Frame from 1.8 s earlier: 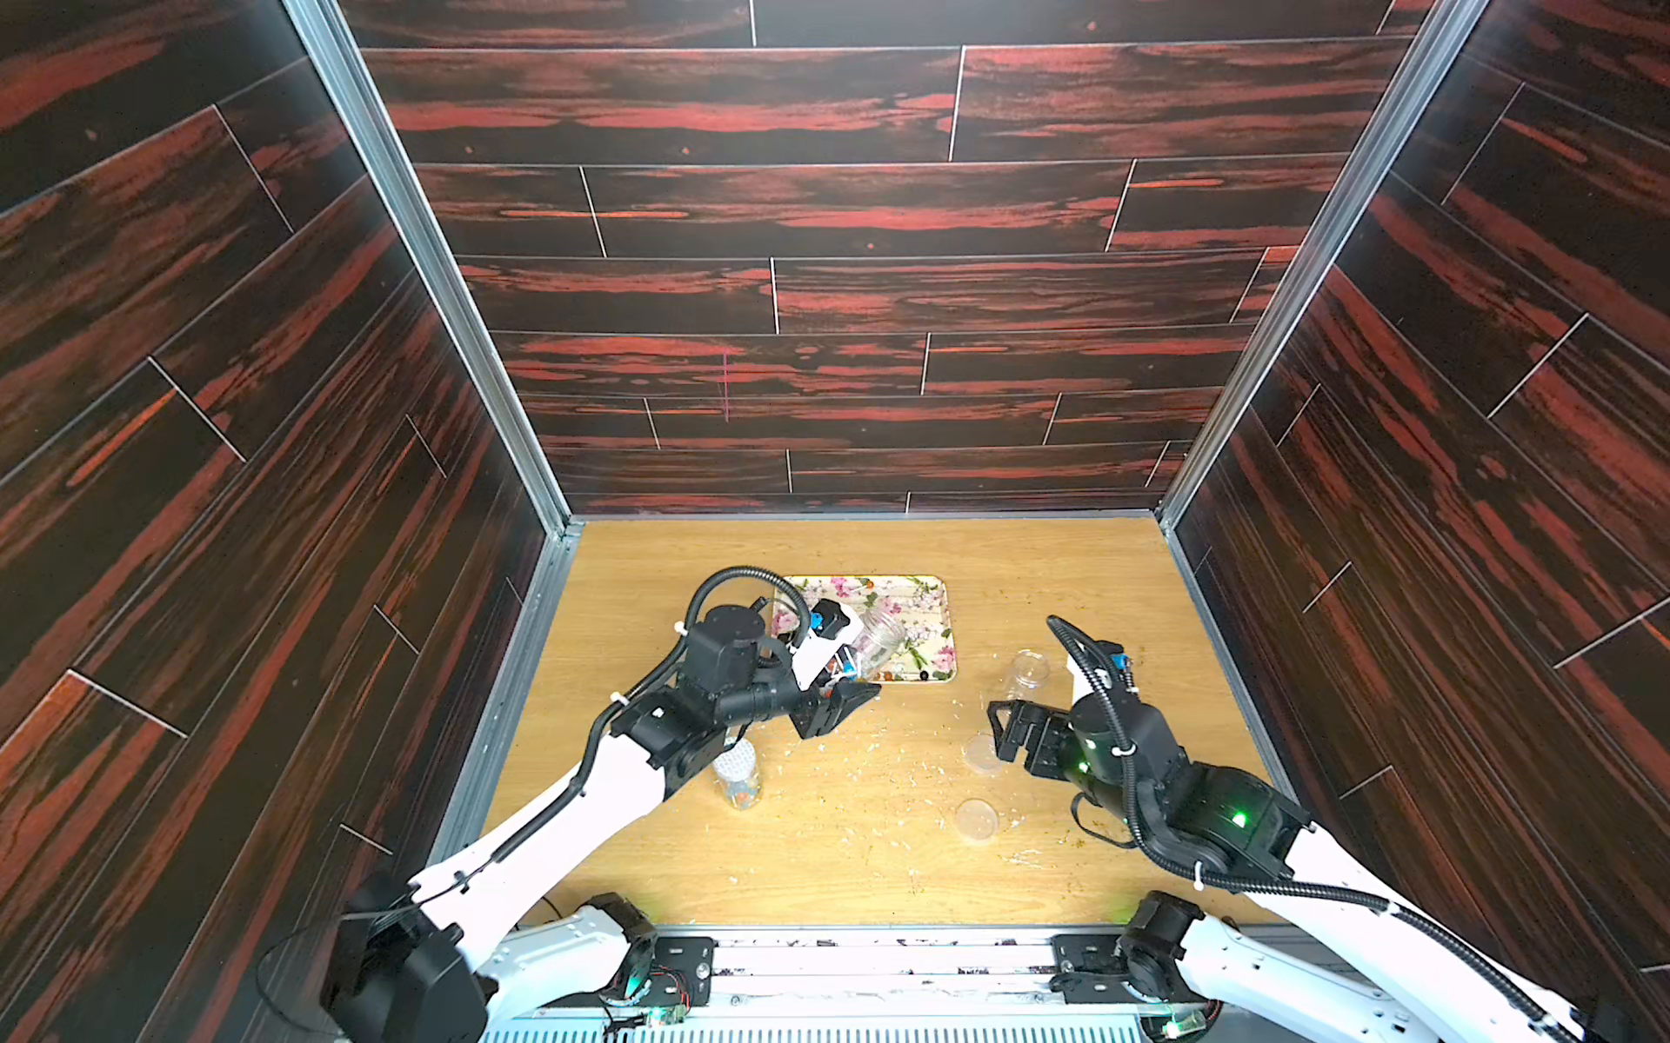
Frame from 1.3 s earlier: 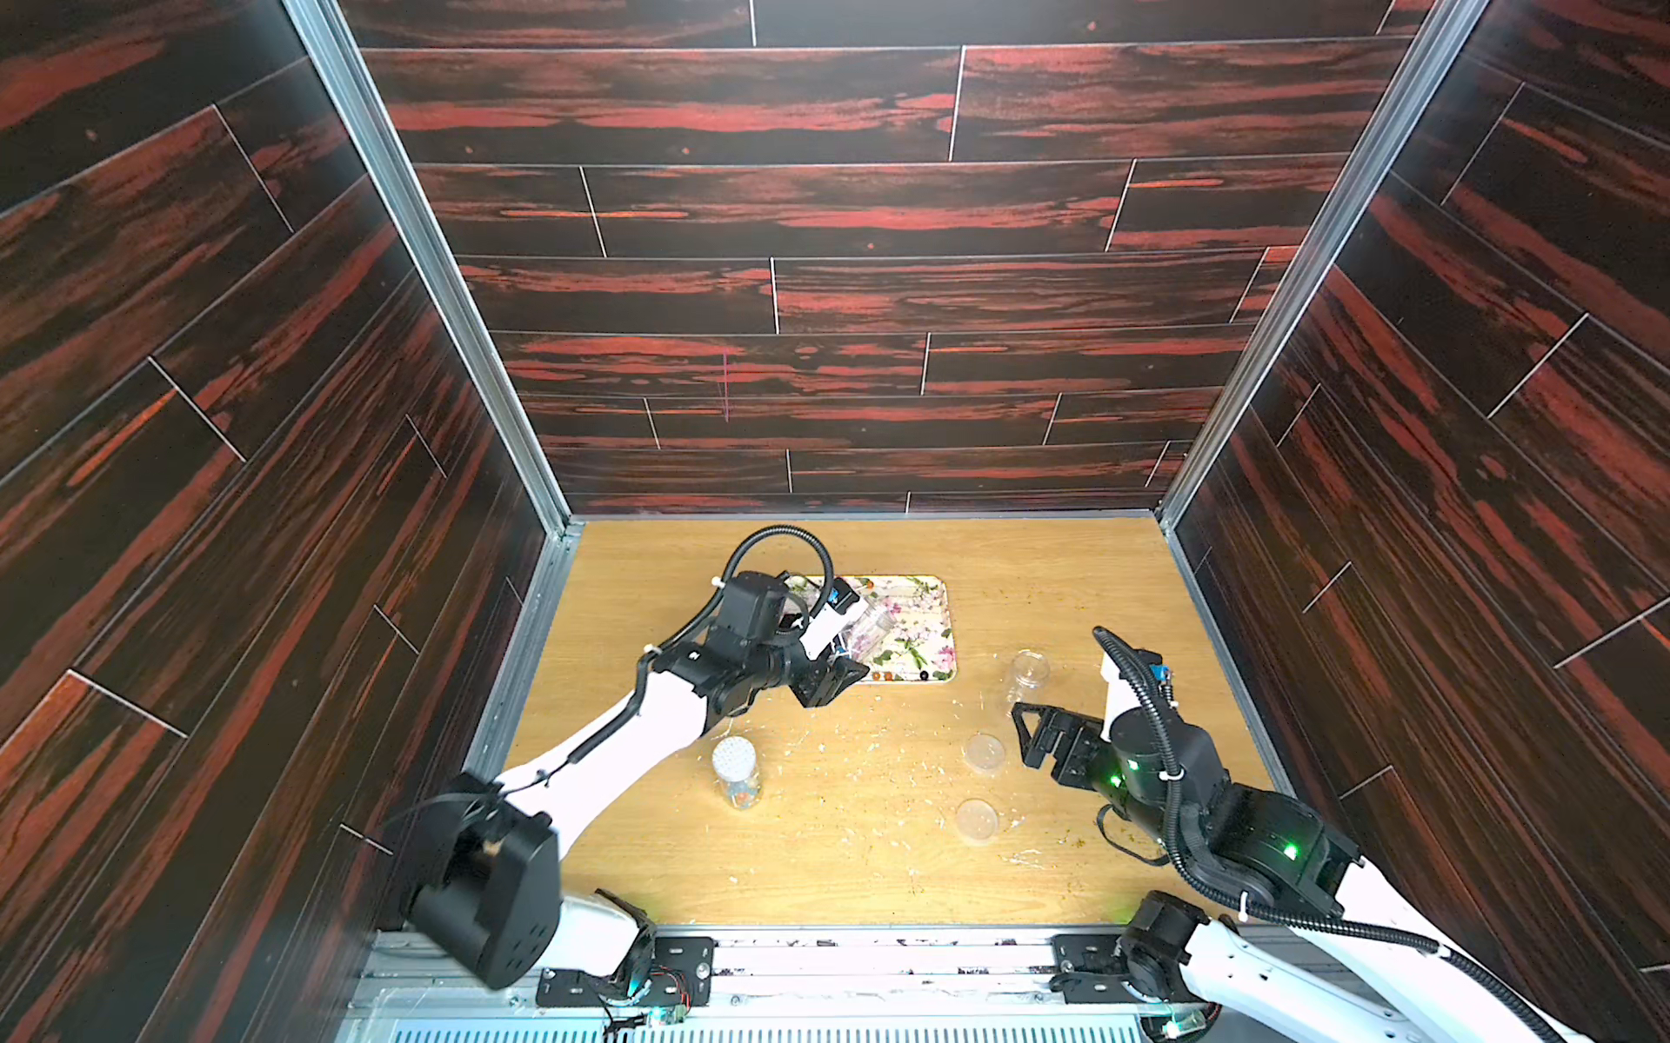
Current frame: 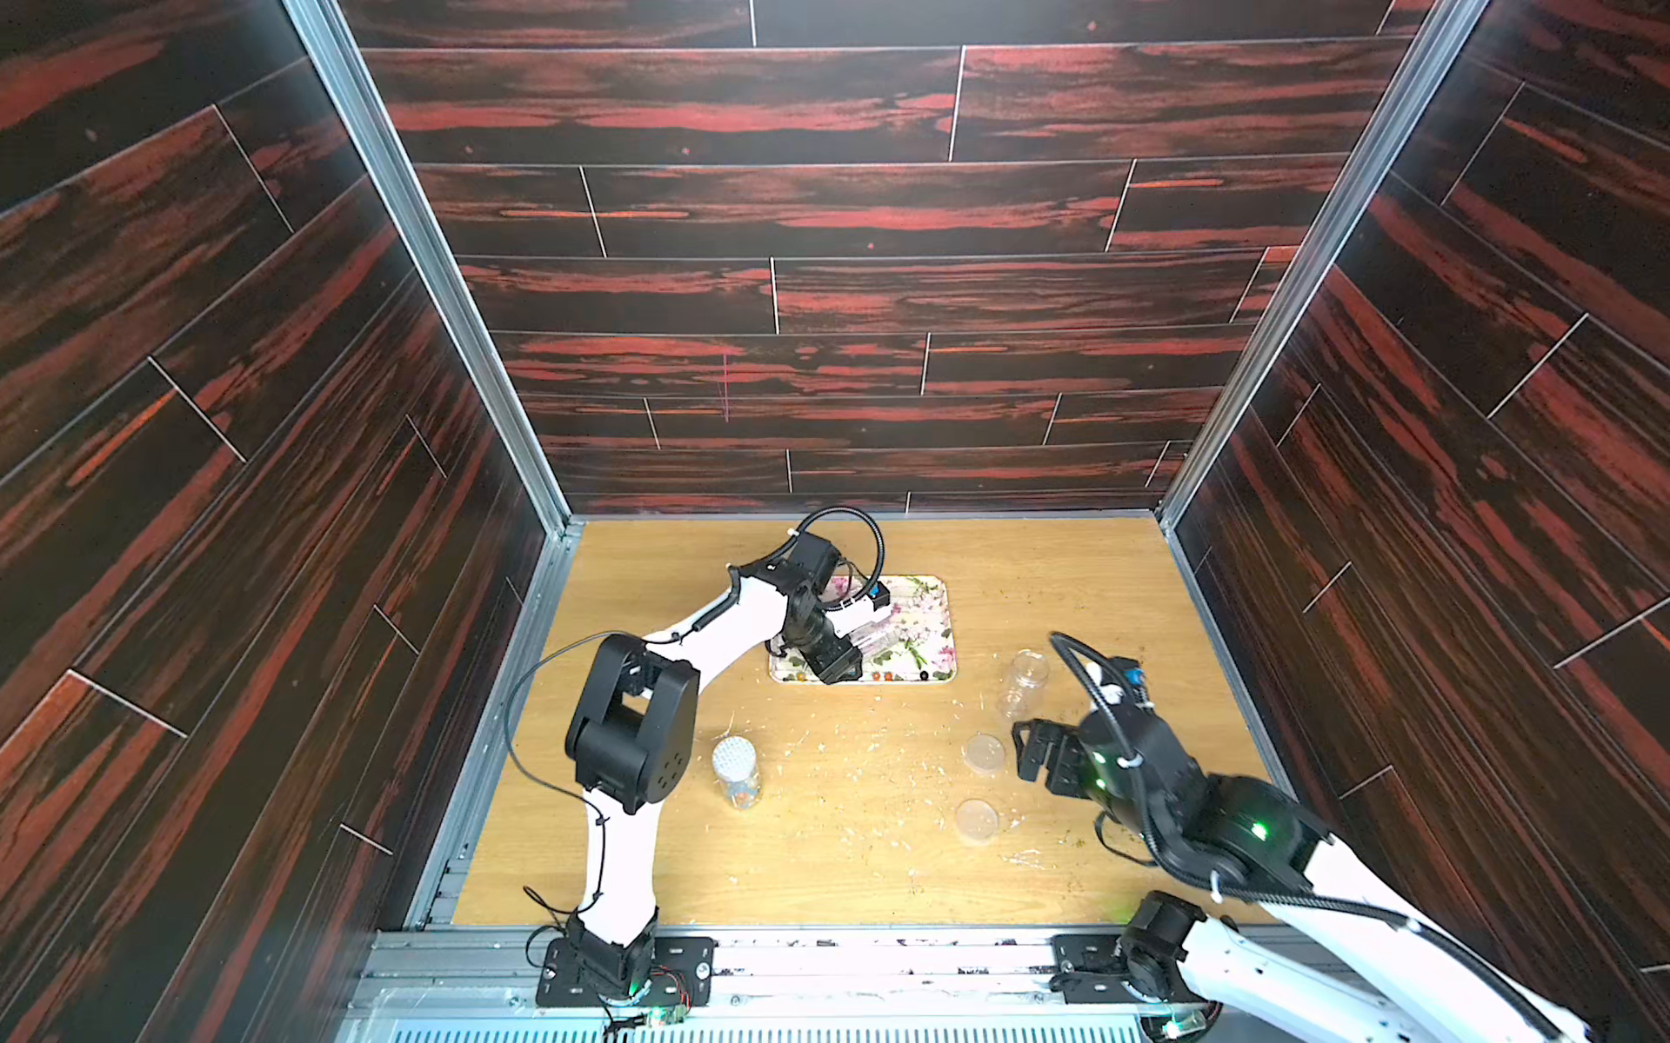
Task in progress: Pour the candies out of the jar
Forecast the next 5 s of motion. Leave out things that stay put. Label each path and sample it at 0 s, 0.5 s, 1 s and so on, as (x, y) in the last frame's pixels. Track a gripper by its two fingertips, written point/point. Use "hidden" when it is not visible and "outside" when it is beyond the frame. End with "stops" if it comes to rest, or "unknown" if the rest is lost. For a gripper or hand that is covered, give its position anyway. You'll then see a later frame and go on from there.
robot's left gripper: (840, 652)/(857, 676) (830, 640)/(845, 666) (824, 634)/(838, 661) (818, 631)/(829, 659) (812, 627)/(819, 658) (810, 622)/(814, 654) (808, 622)/(810, 655) (813, 619)/(816, 651) (811, 617)/(813, 650) (798, 608)/(797, 642) (792, 595)/(789, 629)
robot's right gripper: (1015, 729)/(1086, 741) (995, 728)/(1066, 735) (989, 737)/(1058, 741) (986, 742)/(1054, 746) (983, 749)/(1051, 751) stops

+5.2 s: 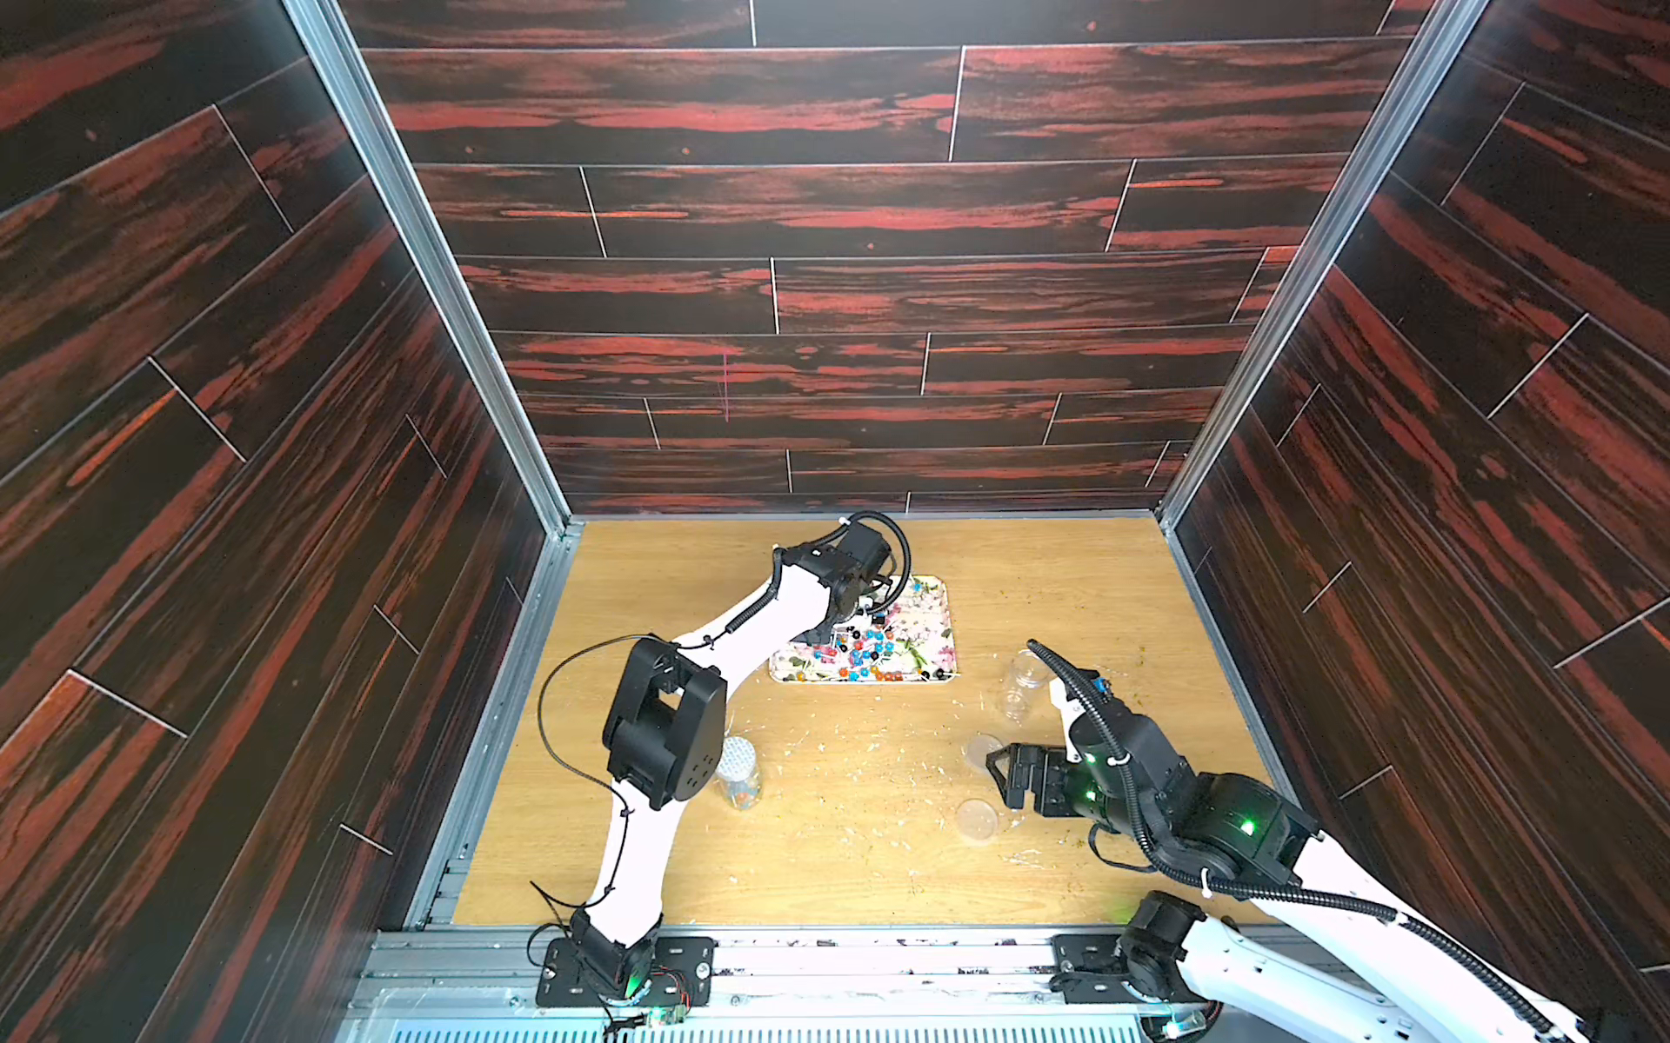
clear open plastic jar: (843, 621) (843, 621) (840, 618) (839, 612) (838, 607) (841, 599) (848, 584) (887, 589) (895, 605) (904, 622) (910, 634)
robot's left gripper: (793, 593)/(789, 628) (792, 593)/(789, 628) (788, 592)/(787, 627) (785, 591)/(786, 626) (787, 610)/(791, 644) (805, 568)/(817, 603) (829, 577)/(852, 610) (864, 590)/(888, 625) (878, 605)/(900, 642) (888, 624)/(907, 663) (893, 630)/(911, 670)
robot's right gripper: (989, 761)/(1055, 764) (994, 761)/(1060, 766) (999, 760)/(1065, 767) (998, 760)/(1064, 767) (1000, 757)/(1065, 764) (1011, 739)/(1071, 745) (998, 620)/(1042, 630) (939, 570)/(960, 573) (930, 591)/(946, 593) (930, 602)/(941, 604) (933, 613)/(941, 615)

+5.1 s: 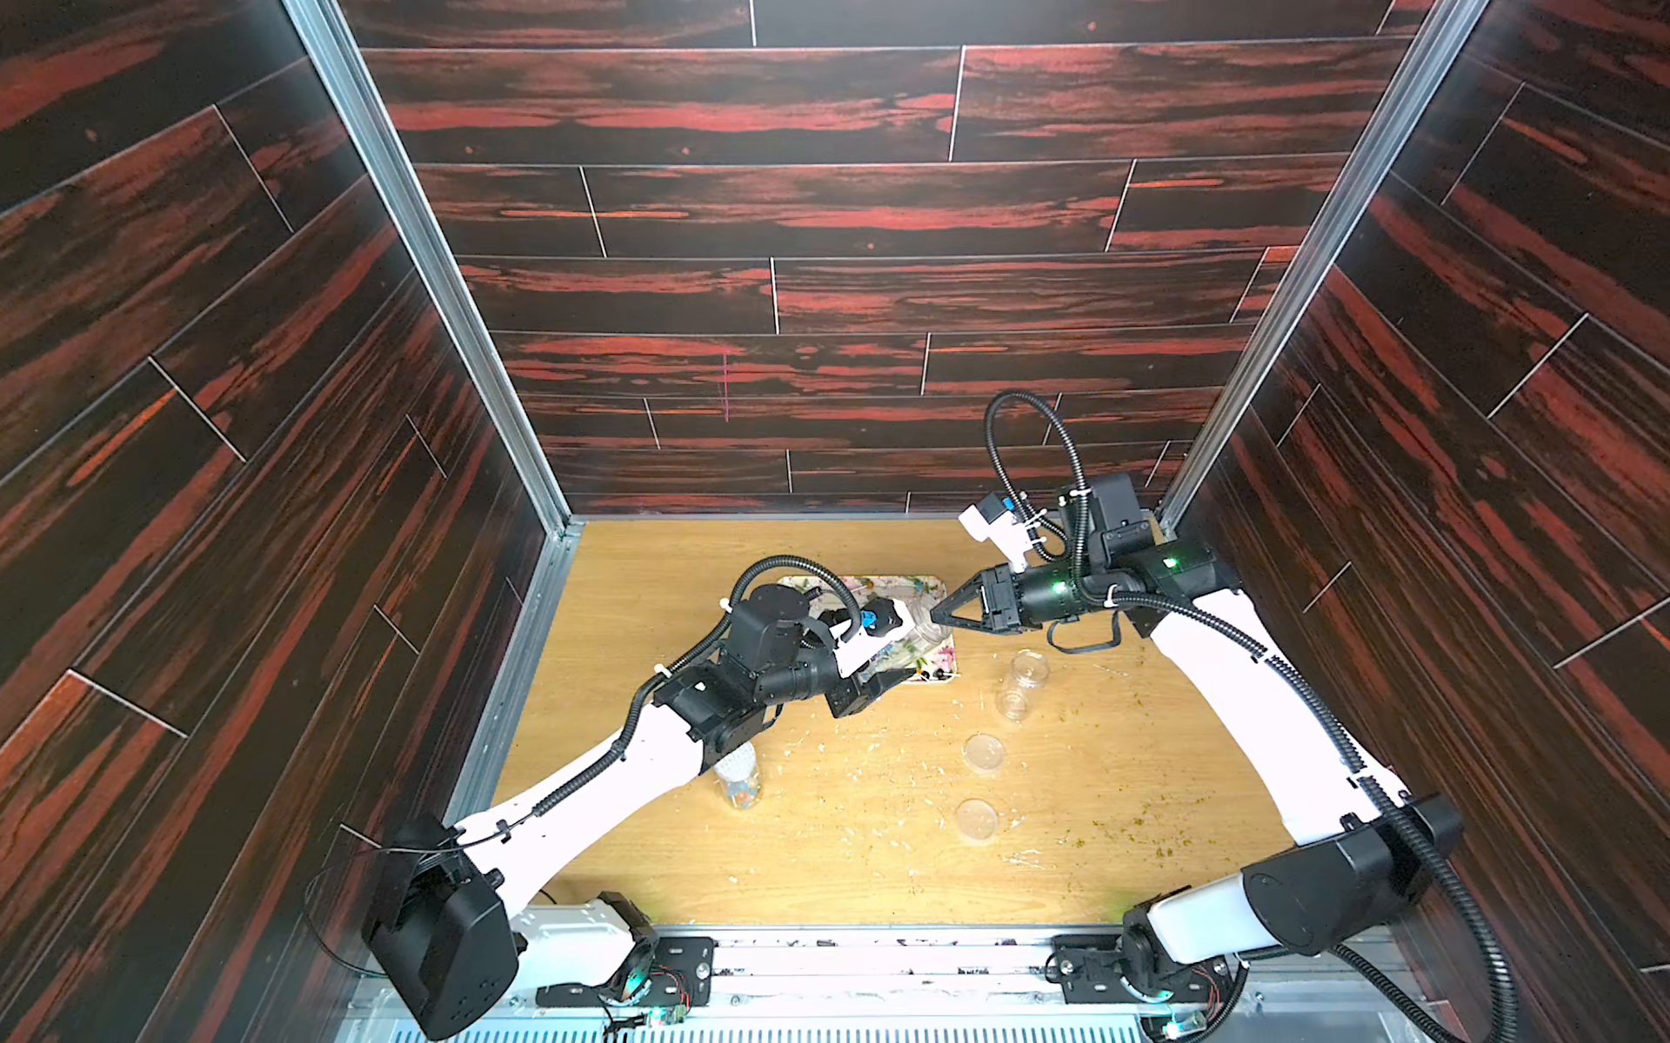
clear open plastic jar: (911, 636) (911, 638) (912, 638) (945, 677) (1012, 726) (1046, 741) (1051, 743) (1052, 743) (1052, 743) (1052, 743) hidden
robot's left gripper: (894, 632)/(912, 671) (893, 634)/(912, 676) (871, 614)/(908, 684) (807, 603)/(860, 672) (805, 615)/(856, 681) (802, 621)/(853, 686) (802, 622)/(853, 687) (802, 622)/(853, 686) (779, 600)/(844, 650) (727, 589)/(804, 606) (636, 630)/(717, 621)
robot's right gripper: (933, 615)/(940, 616) (937, 624)/(939, 624) (940, 628)/(941, 628) (968, 652)/(970, 652) (1052, 723)/(1056, 724) (1089, 730)/(1094, 730) (1076, 729)/(1083, 730) (1070, 728)/(1090, 730) (1068, 660)/(1101, 665) (1019, 663)/(1062, 671) (897, 703)/(951, 682)

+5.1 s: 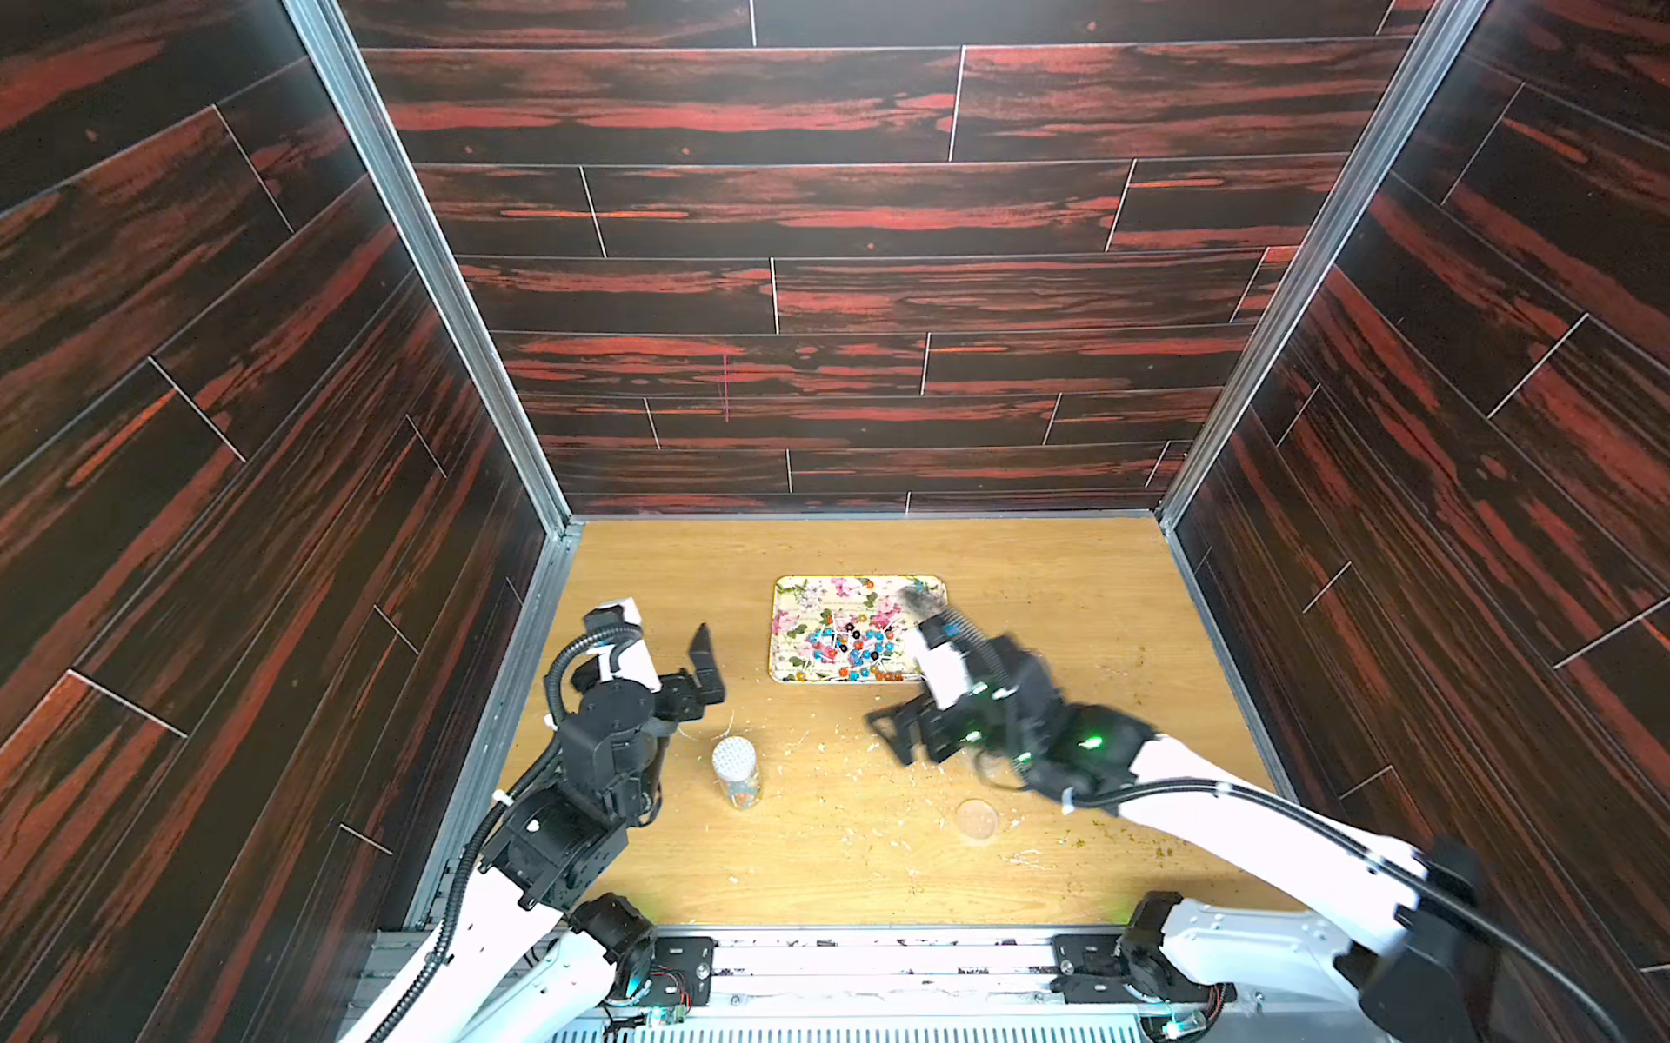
candy jar with white lid: (738, 772) (738, 772) (738, 772) (737, 772) (736, 772) (747, 767) (791, 739) (862, 707) (910, 706) stops
robot's left gripper: (623, 643)/(702, 630) (588, 691)/(660, 660) (597, 699)/(661, 663) (612, 701)/(670, 663) (613, 703)/(670, 665) (615, 707)/(672, 669) (635, 693)/(689, 663) (733, 676)/(785, 690) (836, 685)/(876, 746) (887, 672)/(916, 746) (893, 673)/(921, 744)
robot's right gripper: (866, 720)/(919, 690) (750, 792)/(793, 741) (705, 787)/(748, 735) (700, 777)/(741, 731) (711, 767)/(739, 738) (714, 765)/(743, 736) (765, 731)/(795, 704) (840, 696)/(871, 670) (895, 693)/(926, 668) stops

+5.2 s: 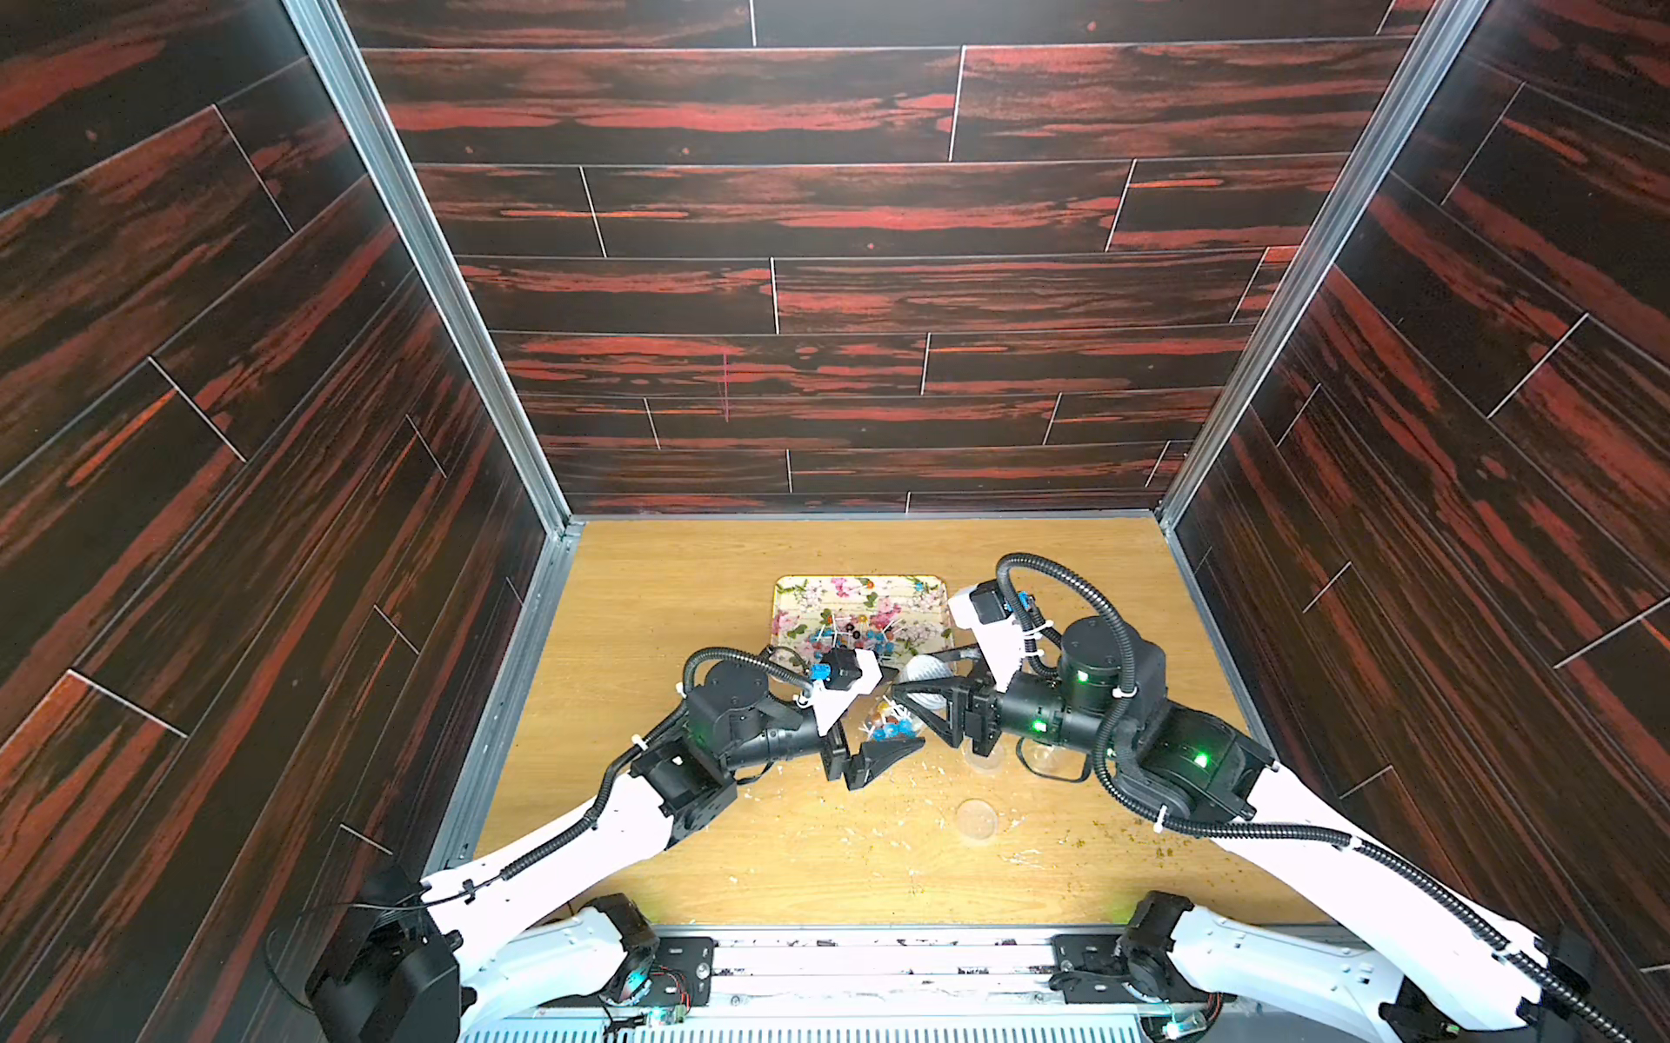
robot's right gripper: (894, 689)/(916, 665) (899, 686)/(921, 662) (894, 688)/(923, 657) (903, 672)/(946, 643) (900, 664)/(944, 647) (900, 664)/(939, 648) (901, 664)/(929, 649) (900, 681)/(920, 648) (907, 703)/(921, 649) (915, 657)/(955, 623) (898, 655)/(942, 641)

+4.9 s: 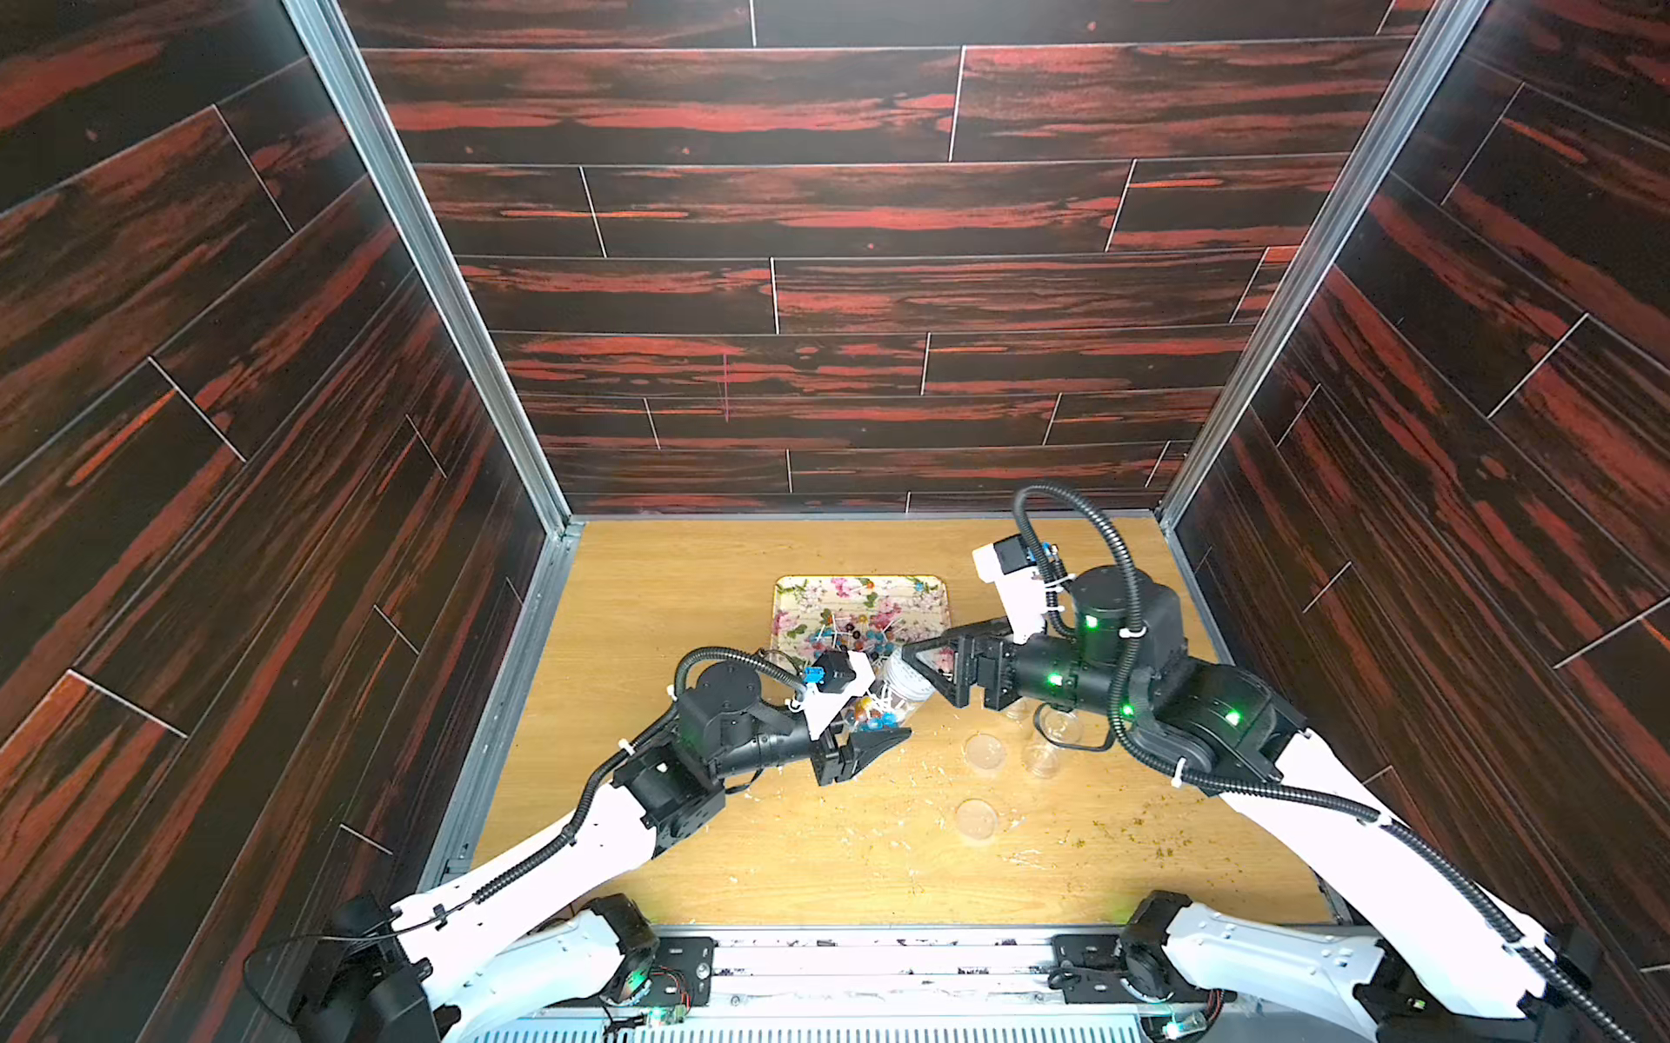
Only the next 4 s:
robot's right gripper: (904, 652)/(947, 637) (880, 670)/(922, 655) (886, 675)/(913, 661) (900, 693)/(911, 660) (908, 701)/(926, 636) (899, 695)/(934, 647) (876, 661)/(926, 642) (883, 668)/(918, 654) (884, 675)/(911, 651)

